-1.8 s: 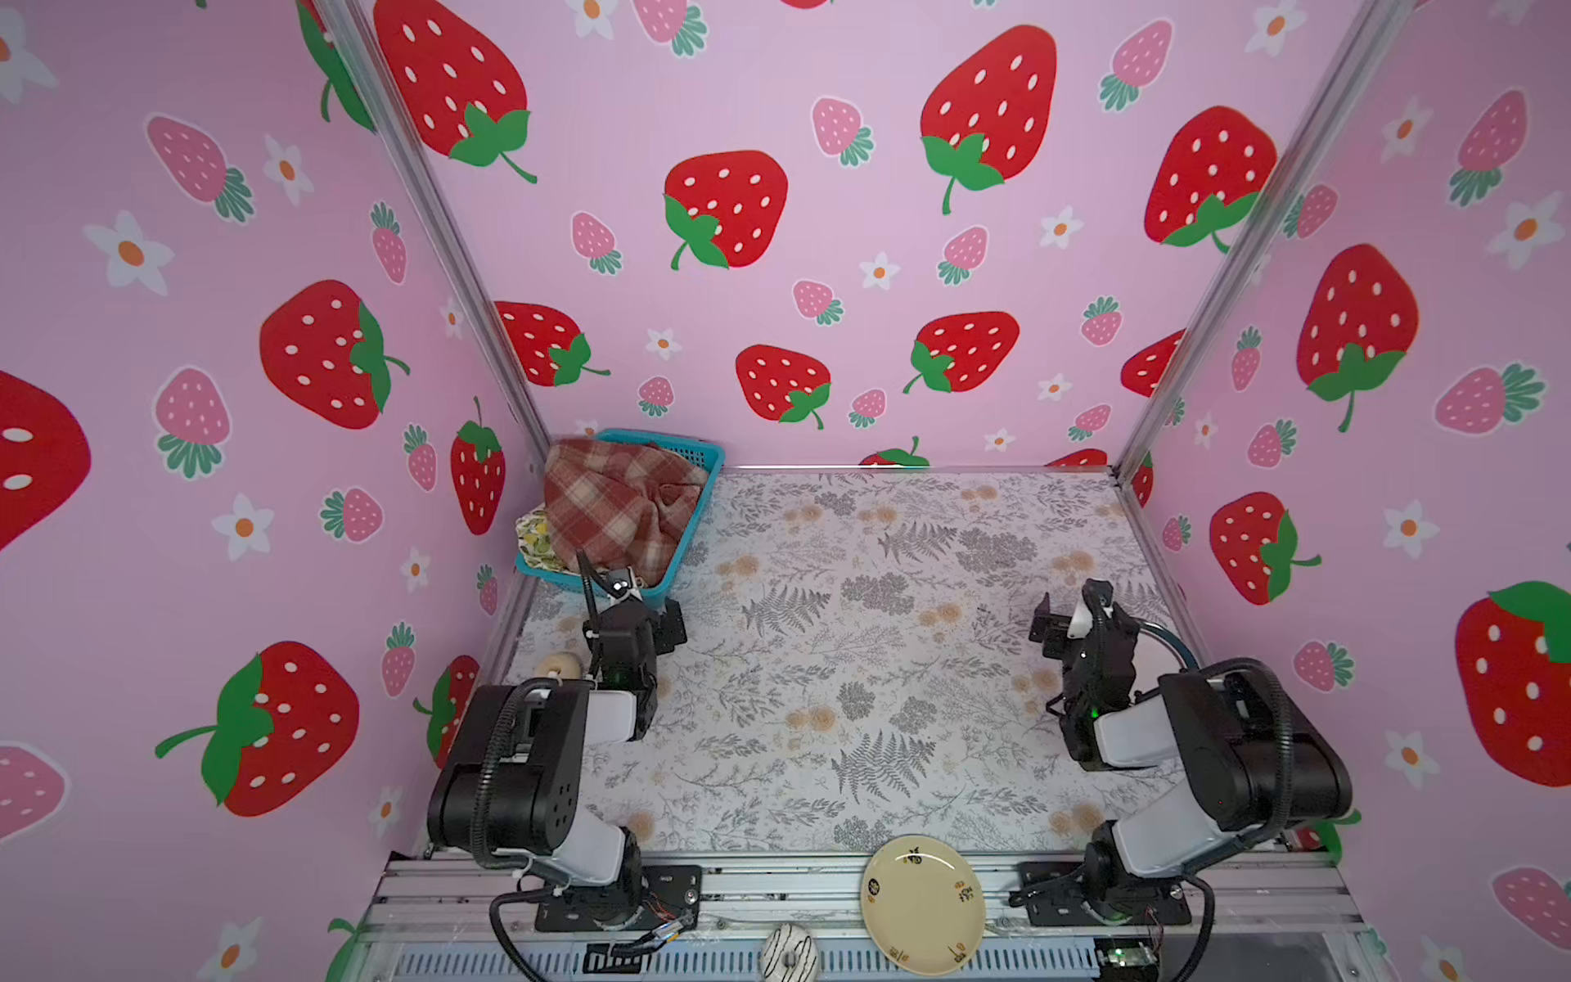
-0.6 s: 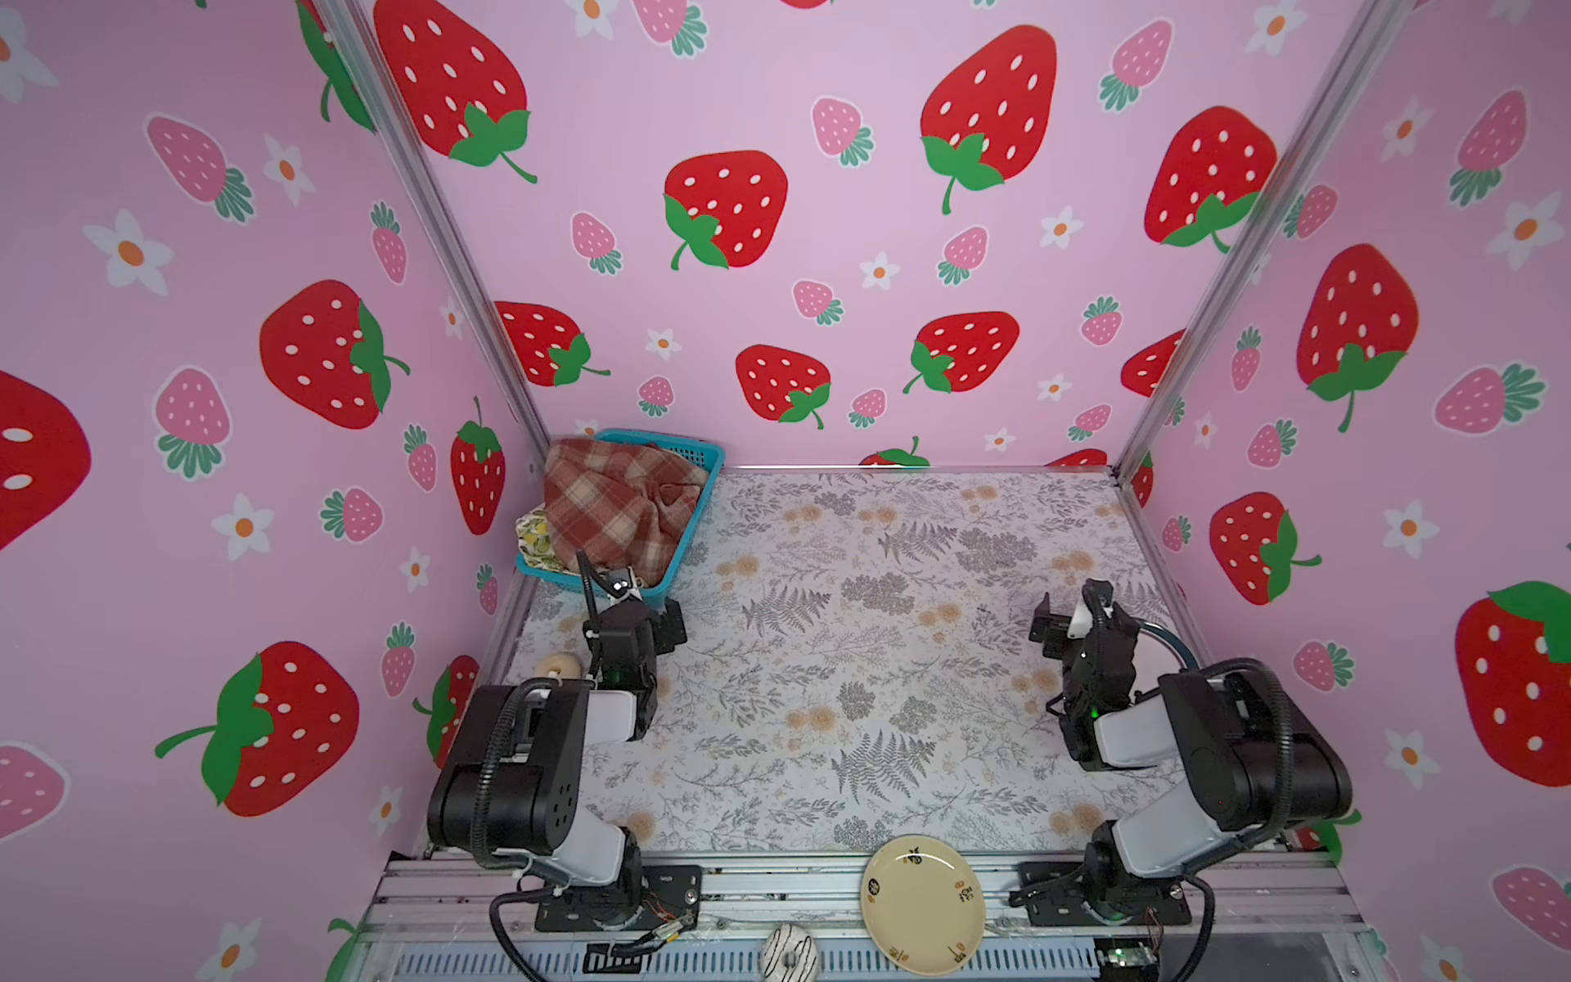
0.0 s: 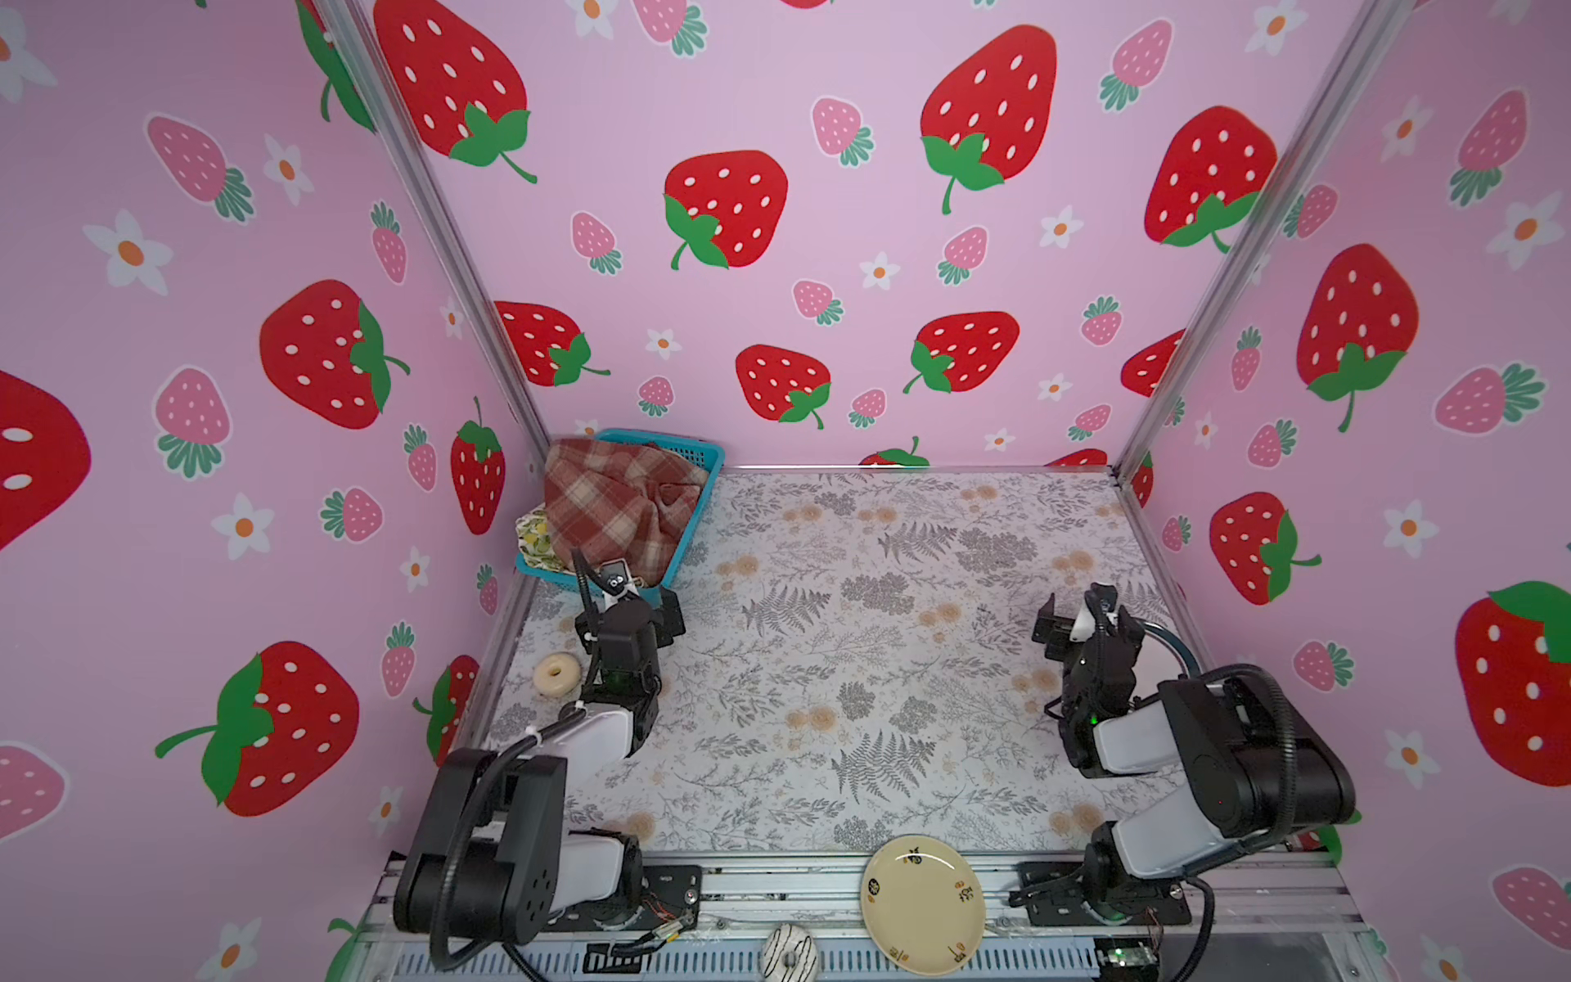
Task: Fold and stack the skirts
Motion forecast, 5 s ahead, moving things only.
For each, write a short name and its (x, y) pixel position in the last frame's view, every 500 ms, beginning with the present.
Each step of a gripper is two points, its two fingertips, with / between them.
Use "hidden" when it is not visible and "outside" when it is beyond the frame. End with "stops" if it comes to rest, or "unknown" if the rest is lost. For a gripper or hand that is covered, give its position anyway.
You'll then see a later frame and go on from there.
red plaid skirt: (621, 506) (621, 506) (621, 506) (621, 506) (621, 506) (622, 506) (632, 503) (699, 491) (810, 569) (884, 605) (920, 616)
robot's left gripper: (598, 604)/(657, 588) (590, 587)/(651, 564) (582, 521)/(639, 493) (601, 528)/(647, 497) (606, 512)/(645, 477) (623, 507)/(640, 494) (658, 480)/(659, 479) (772, 448)/(773, 448) (937, 578)/(937, 578) (1030, 585)/(1045, 588) (869, 566)/(922, 561)
robot's right gripper: (1056, 592)/(1119, 608) (1055, 577)/(1121, 593) (1023, 496)/(1087, 503) (1000, 513)/(1060, 517) (992, 514)/(1050, 516) (988, 516)/(1045, 518) (989, 514)/(1045, 518) (1022, 499)/(1083, 510) (1077, 502)/(1140, 529) (1117, 515)/(1179, 552) (1021, 532)/(1079, 546)

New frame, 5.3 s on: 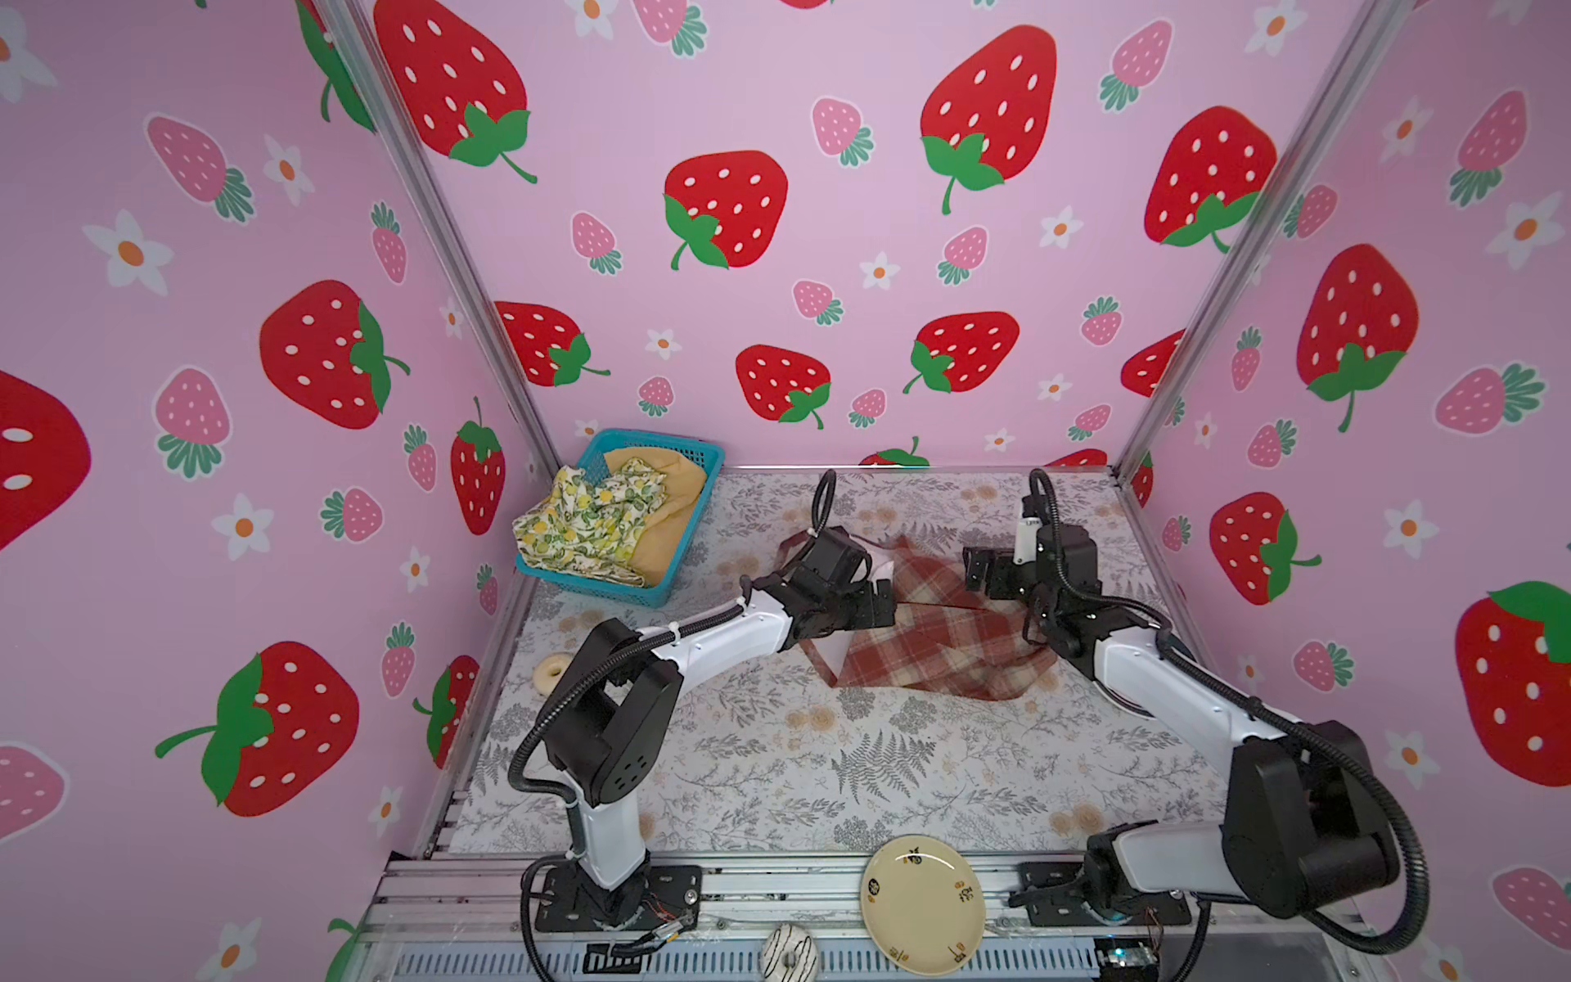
red plaid skirt: (920, 616) (920, 616) (920, 616) (920, 616) (920, 616) (920, 616) (920, 615) (920, 611) (918, 611) (903, 612) (876, 614)
robot's left gripper: (843, 606)/(894, 601) (846, 621)/(895, 611) (878, 621)/(922, 599) (878, 616)/(907, 595) (869, 625)/(895, 605) (875, 628)/(891, 616) (878, 623)/(904, 604) (889, 617)/(892, 615) (878, 608)/(879, 607) (835, 641)/(836, 640) (801, 567)/(802, 566)
robot's right gripper: (968, 545)/(1022, 551) (974, 565)/(1029, 571) (985, 575)/(1042, 584) (989, 578)/(1045, 587) (984, 582)/(1039, 592) (980, 587)/(1032, 598) (978, 593)/(1029, 604) (978, 592)/(1028, 603) (965, 609)/(1014, 616) (940, 627)/(989, 623) (890, 662)/(937, 634)

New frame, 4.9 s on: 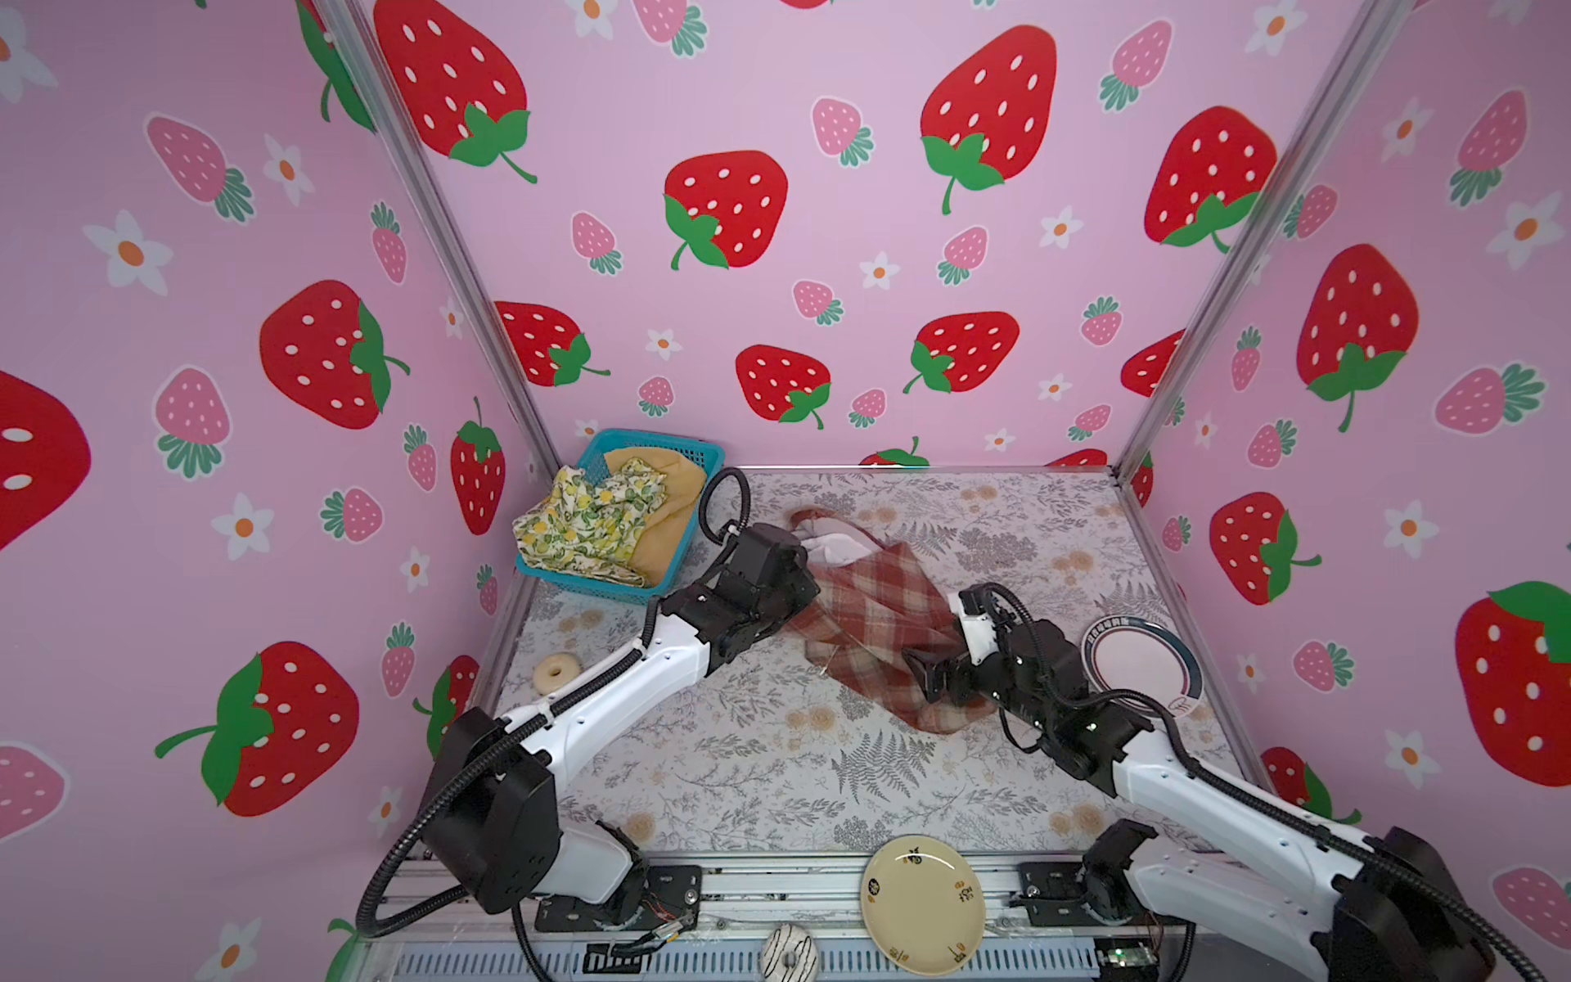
red plaid skirt: (884, 616) (852, 605) (852, 591) (853, 587) (854, 583) (853, 579) (852, 576) (851, 574) (850, 574) (841, 567) (813, 565)
robot's left gripper: (803, 581)/(804, 581) (826, 516)/(827, 515) (823, 491)/(824, 491) (806, 482)/(807, 482) (810, 481)/(811, 480) (804, 463)/(805, 462) (807, 465)/(808, 465) (806, 465)/(807, 464) (804, 466)/(805, 466) (764, 452)/(766, 451) (737, 434)/(738, 434)
robot's right gripper: (903, 653)/(950, 629) (827, 686)/(883, 651) (857, 678)/(913, 665) (928, 629)/(943, 627) (860, 651)/(912, 631) (843, 713)/(903, 699) (874, 693)/(923, 689) (880, 690)/(911, 687) (897, 674)/(898, 674) (913, 645)/(914, 644) (914, 631)/(915, 630)

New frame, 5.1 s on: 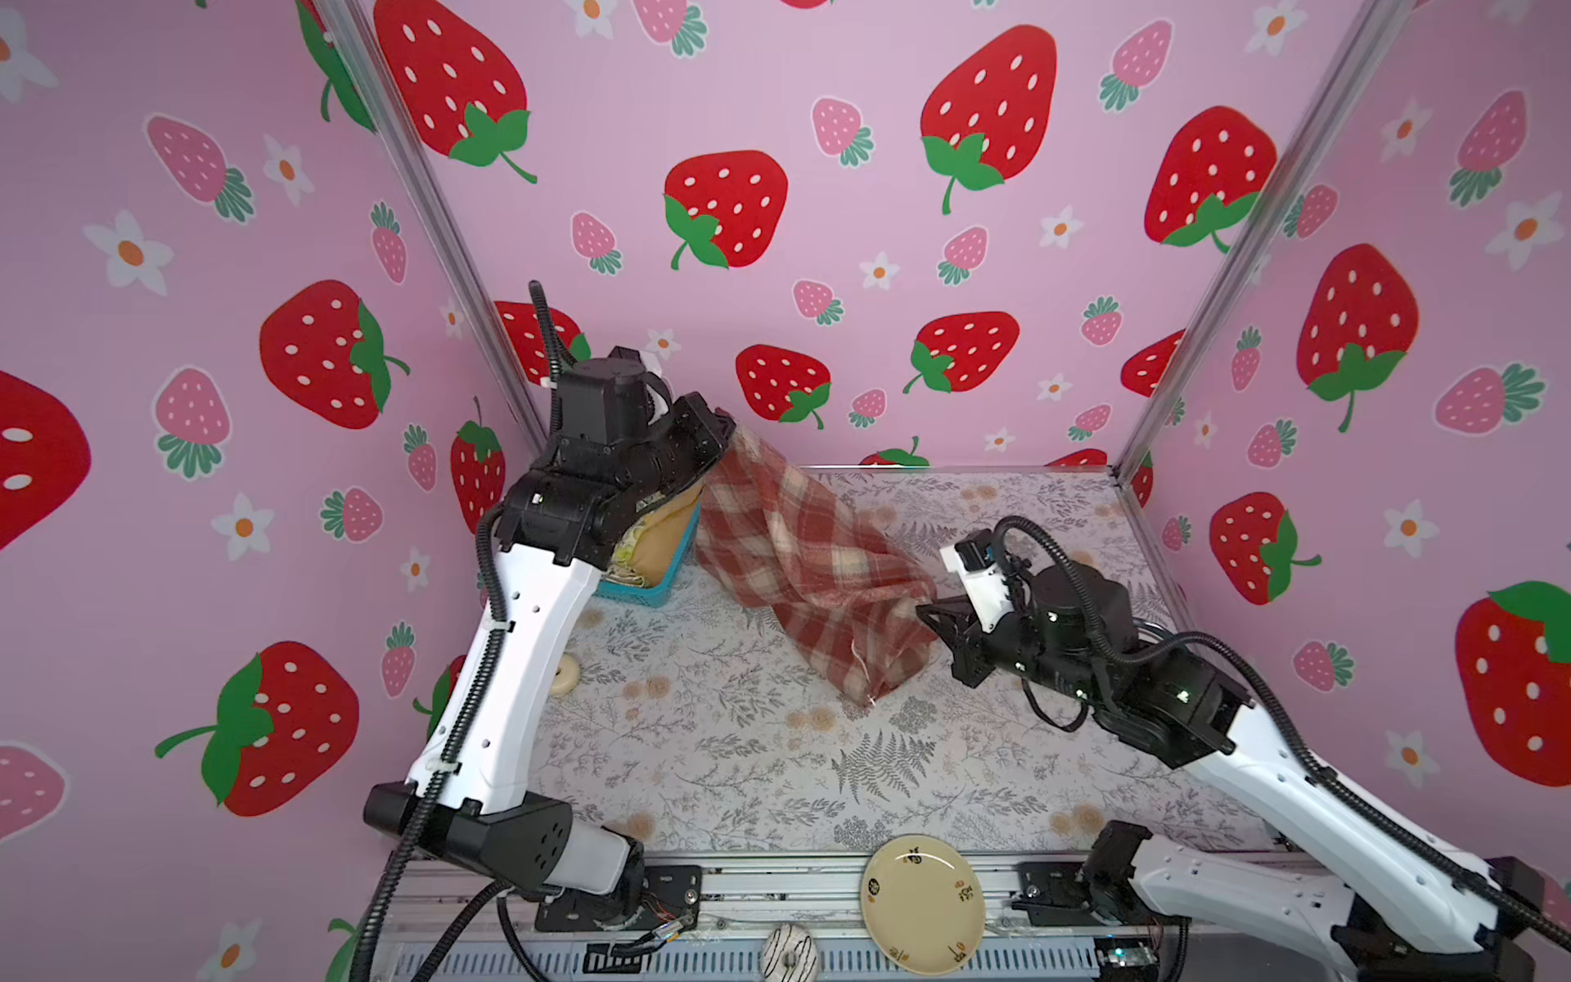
red plaid skirt: (808, 565) (825, 577) (842, 589) (853, 593) (859, 590) (864, 588) (872, 584) (876, 582) (881, 585) stops
robot's left gripper: (730, 431)/(731, 430) (664, 423)/(665, 422) (749, 416)/(750, 415) (813, 447)/(814, 446) (804, 469)/(823, 445) (791, 473)/(822, 437) (745, 588)/(778, 548) (745, 619)/(779, 581) (755, 609)/(789, 573) (764, 588)/(798, 553) (772, 570)/(809, 537)
robot's right gripper: (916, 621)/(917, 620) (931, 654)/(931, 653) (956, 572)/(957, 572) (992, 558)/(996, 560) (1013, 497)/(1032, 503) (1009, 504)/(1064, 518) (912, 626)/(967, 618) (890, 677)/(943, 668) (878, 683)/(929, 676) (884, 720)/(937, 712) (886, 727)/(940, 711)

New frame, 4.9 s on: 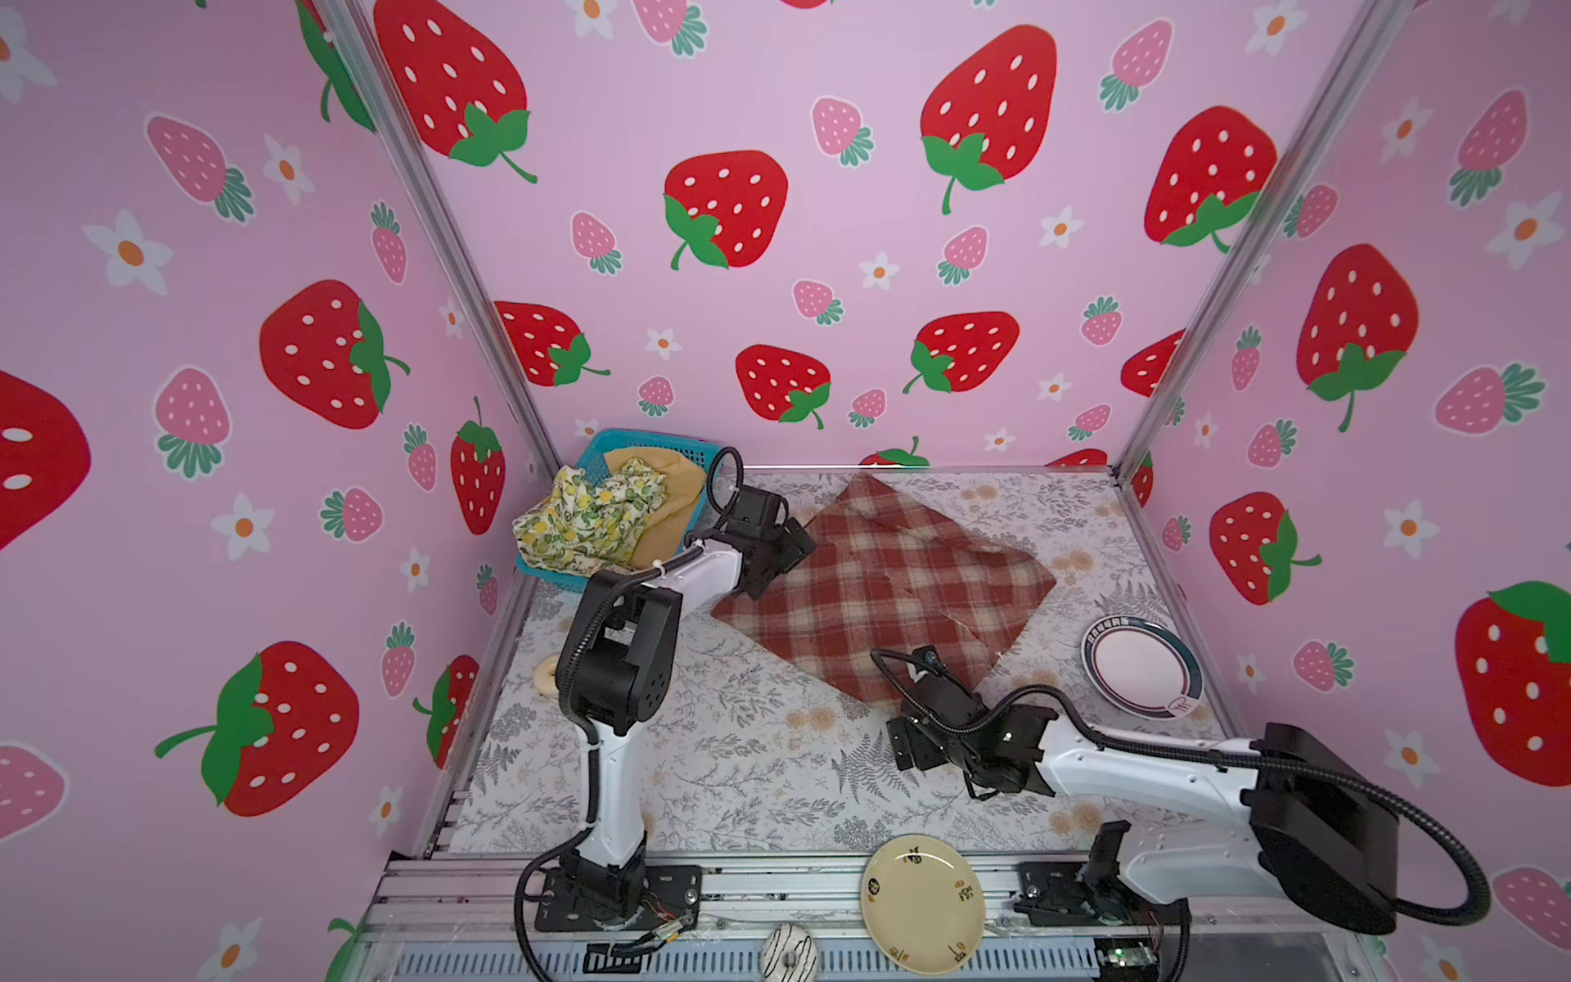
robot's left gripper: (771, 572)/(808, 540) (763, 563)/(801, 529) (756, 577)/(793, 543) (751, 577)/(787, 542) (751, 578)/(786, 542) (750, 579)/(785, 543) (748, 581)/(783, 545) (749, 578)/(783, 542) (735, 580)/(773, 546) (720, 645)/(759, 609) (727, 644)/(760, 607)
robot's right gripper: (890, 728)/(947, 715) (890, 746)/(938, 722) (888, 741)/(934, 719) (891, 724)/(931, 709) (900, 728)/(943, 712) (896, 743)/(938, 725) (901, 730)/(932, 719) (916, 725)/(920, 723) (920, 721)/(923, 721) (927, 716)/(929, 716) (932, 713)/(935, 713)

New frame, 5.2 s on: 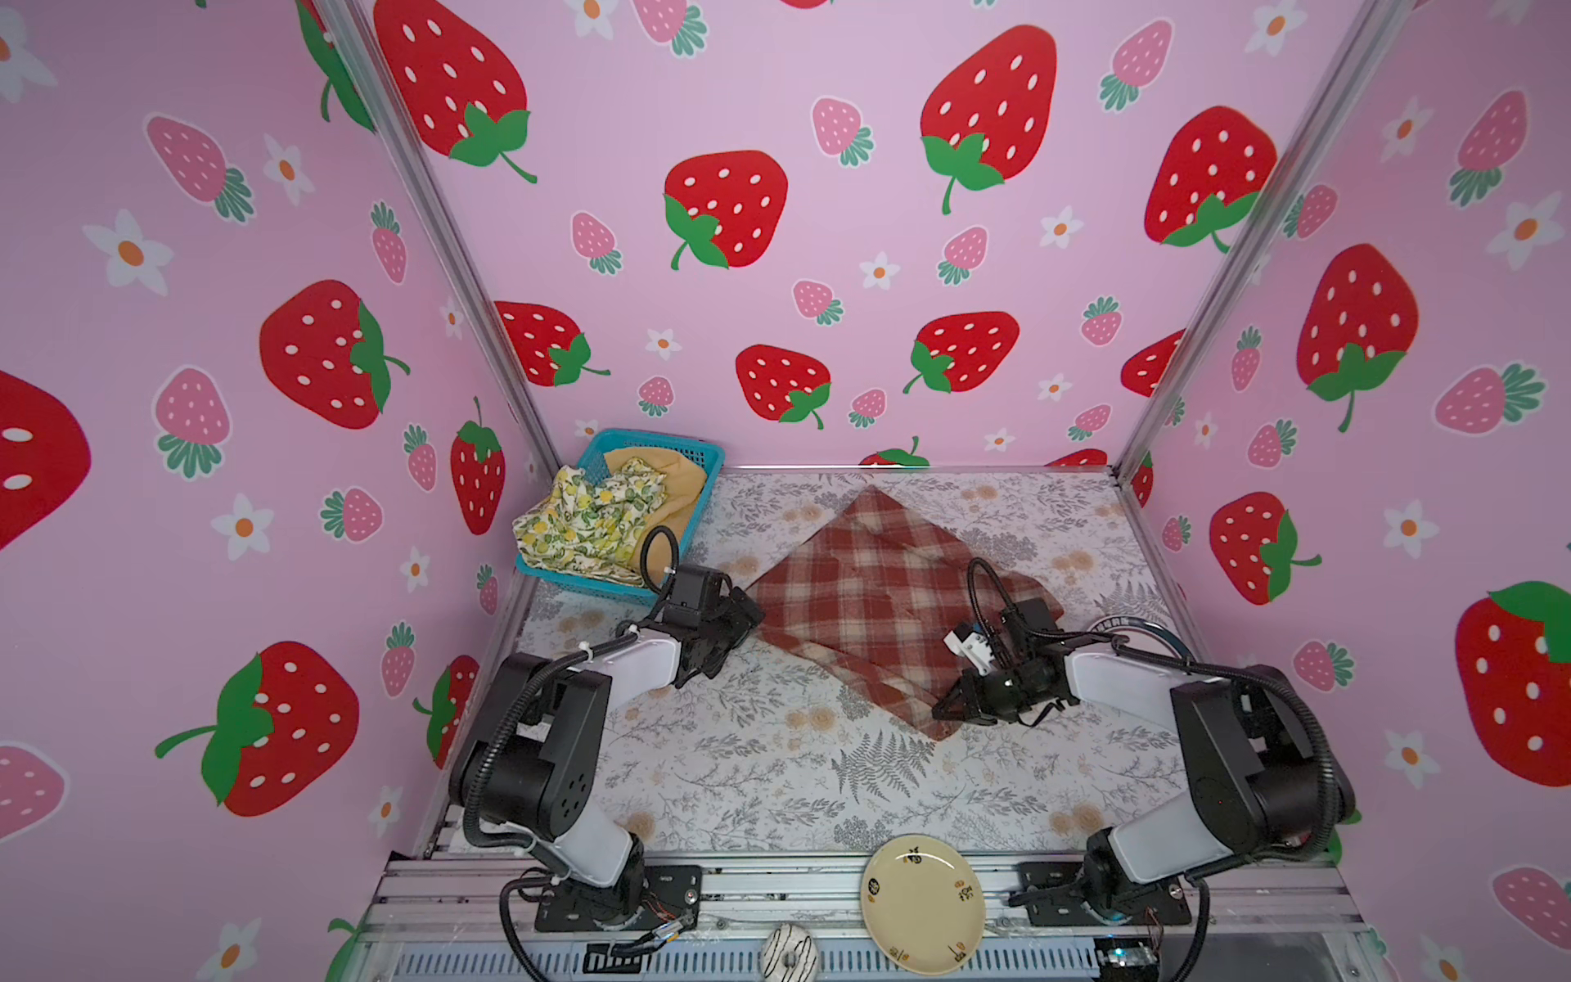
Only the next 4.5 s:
red plaid skirt: (901, 606) (901, 606) (901, 606) (901, 606) (900, 605) (894, 596) (888, 588) (896, 559) (911, 516) (927, 474)
robot's left gripper: (728, 643)/(758, 606) (723, 637)/(744, 599) (727, 629)/(740, 596) (730, 628)/(737, 608) (735, 612)/(739, 600) (743, 594)/(744, 591) (747, 572)/(748, 571) (745, 529)/(746, 528) (750, 493)/(751, 492) (789, 366)/(790, 365)
robot's right gripper: (934, 711)/(936, 712) (937, 709)/(939, 710) (938, 708)/(940, 709) (939, 708)/(941, 709) (939, 708)/(941, 708) (939, 707)/(942, 708) (943, 681)/(946, 681) (944, 664)/(947, 663) (955, 602)/(957, 602) (1015, 448)/(1019, 449)

